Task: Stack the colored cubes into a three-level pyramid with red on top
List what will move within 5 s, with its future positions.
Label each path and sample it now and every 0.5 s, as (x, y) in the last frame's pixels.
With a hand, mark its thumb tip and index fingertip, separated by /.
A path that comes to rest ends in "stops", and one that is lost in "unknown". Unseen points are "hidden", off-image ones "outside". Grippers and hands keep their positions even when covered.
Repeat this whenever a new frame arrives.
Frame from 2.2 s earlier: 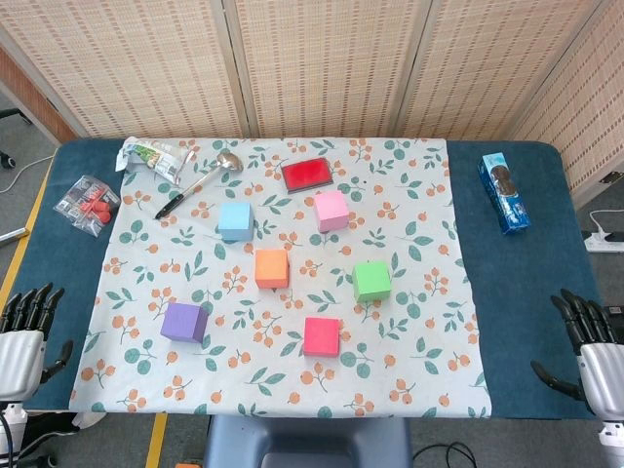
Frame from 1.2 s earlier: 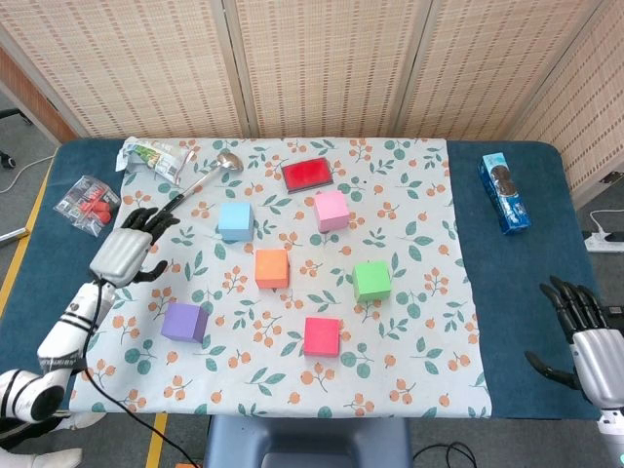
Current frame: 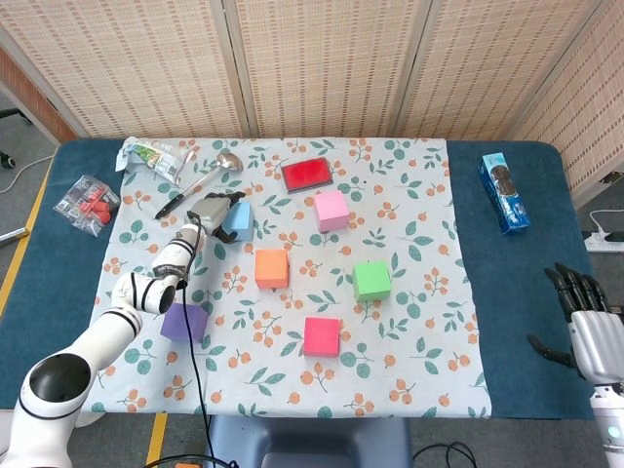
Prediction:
light blue cube: (236, 221) (223, 222) (206, 257) (214, 271) (227, 270) (240, 266) (243, 266) (244, 267) stops
left robot hand: (236, 234)/(245, 195) (222, 234)/(232, 201) (204, 270)/(215, 235) (213, 286)/(223, 251) (227, 284)/(237, 249) (240, 279)/(251, 245) (244, 279)/(254, 246) (245, 280)/(257, 246) (248, 280)/(259, 247) stops
right robot hand: (528, 335)/(545, 269) (521, 337)/(535, 270) (519, 344)/(532, 277) (524, 352)/(538, 284) (529, 353)/(545, 286) (532, 354)/(551, 287) (534, 353)/(553, 286) (536, 353)/(555, 286) (539, 353)/(558, 286) stops

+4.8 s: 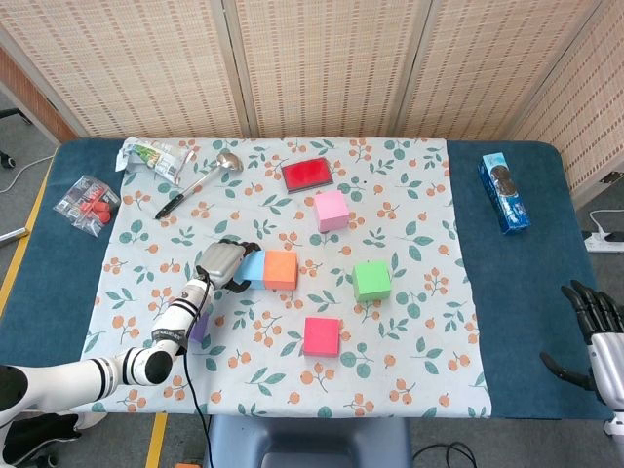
green cube: (371, 281) (371, 281) (371, 281) (371, 281) (371, 281) (371, 281) (371, 281) (371, 281) (371, 281) (360, 274) (339, 270)
left robot hand: (250, 282)/(260, 248) (250, 283)/(262, 246) (245, 286)/(261, 244) (230, 280)/(245, 237) (218, 272)/(233, 230) (228, 271)/(244, 229) (210, 280)/(225, 233) (174, 306)/(190, 255) (173, 317)/(189, 266) (171, 322)/(186, 270) (169, 323)/(184, 270)
right robot hand: (541, 353)/(562, 287) (543, 354)/(564, 287) (543, 354)/(564, 286) (540, 353)/(560, 286) (537, 351)/(555, 285) (536, 350)/(554, 283) (495, 337)/(495, 270) (422, 314)/(401, 255) (394, 303)/(373, 254) (370, 290)/(354, 250) (346, 283)/(334, 247)

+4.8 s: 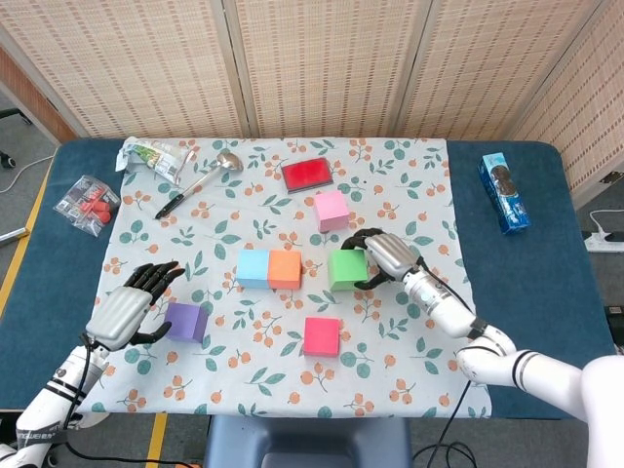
green cube: (347, 270) (327, 269) (316, 267) (316, 267) stops
right robot hand: (355, 284)/(342, 248) (334, 283)/(321, 247) (322, 282)/(310, 246) (321, 281)/(310, 246) (318, 282)/(307, 247) (319, 281)/(307, 246) (317, 281)/(306, 246) (317, 281)/(305, 247) (318, 281)/(305, 247) (317, 281)/(304, 246) (319, 282)/(301, 230)

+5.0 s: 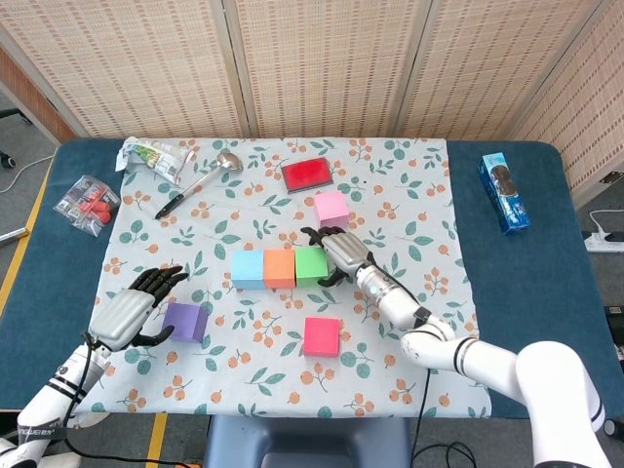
purple cube: (184, 323) (184, 323) (184, 323) (184, 323) (184, 323) (184, 323) (184, 323) (184, 323) (184, 323) (184, 319) (201, 290)
left robot hand: (174, 327)/(188, 275) (173, 326)/(187, 274) (172, 326)/(186, 274) (171, 325)/(185, 273) (172, 326)/(185, 274) (171, 326)/(185, 275) (170, 330)/(185, 279) (170, 337)/(188, 287) (173, 343)/(192, 295) (175, 336)/(191, 296) (195, 304)/(206, 269)
right robot hand: (319, 282)/(301, 230) (331, 275)/(312, 221) (339, 267)/(320, 213) (327, 264)/(305, 212) (324, 268)/(302, 215) (324, 270)/(304, 218) (325, 268)/(305, 215) (331, 264)/(310, 208) (380, 266)/(363, 203) (410, 275)/(398, 208) (423, 280)/(414, 212)

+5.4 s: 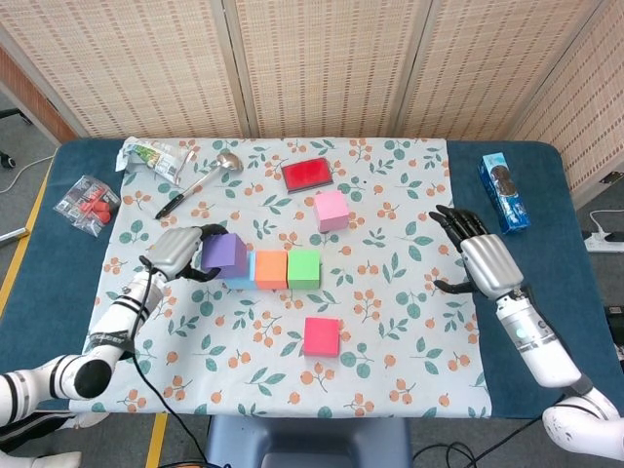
purple cube: (224, 255) (247, 258) (252, 260) stops
left robot hand: (219, 269)/(228, 233) (245, 271)/(253, 236) (251, 273)/(260, 238) (248, 272)/(259, 238) (247, 271)/(258, 237) (248, 271)/(259, 237) (250, 271)/(261, 237) (251, 271)/(263, 235) (249, 272)/(262, 229) (246, 275)/(260, 227) (230, 281)/(242, 231)

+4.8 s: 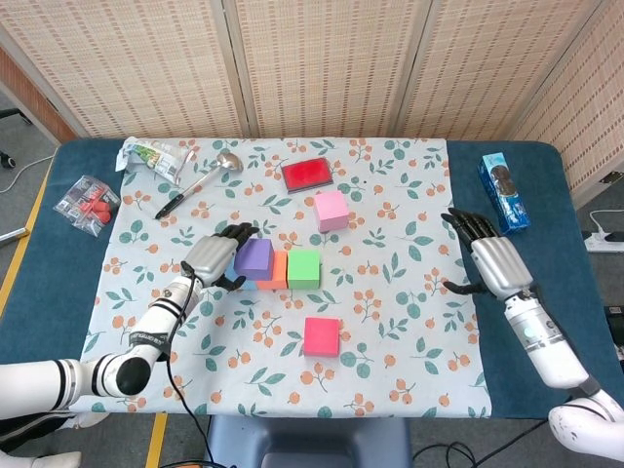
left robot hand: (244, 278)/(258, 229) (202, 286)/(210, 236) (178, 308)/(185, 257) (173, 311)/(177, 261) (172, 313)/(176, 263) (172, 315)/(176, 264) (171, 316)/(176, 266) (172, 318)/(176, 268) (172, 322)/(176, 272) (170, 322)/(175, 273) (165, 320)/(168, 269)
right robot hand: (444, 283)/(442, 215) (431, 295)/(423, 228) (369, 300)/(349, 237) (323, 295)/(298, 239) (313, 294)/(288, 239) (310, 294)/(286, 240) (315, 291)/(291, 235) (344, 292)/(322, 233) (339, 309)/(317, 253) (336, 309)/(313, 253) (355, 281)/(334, 223)

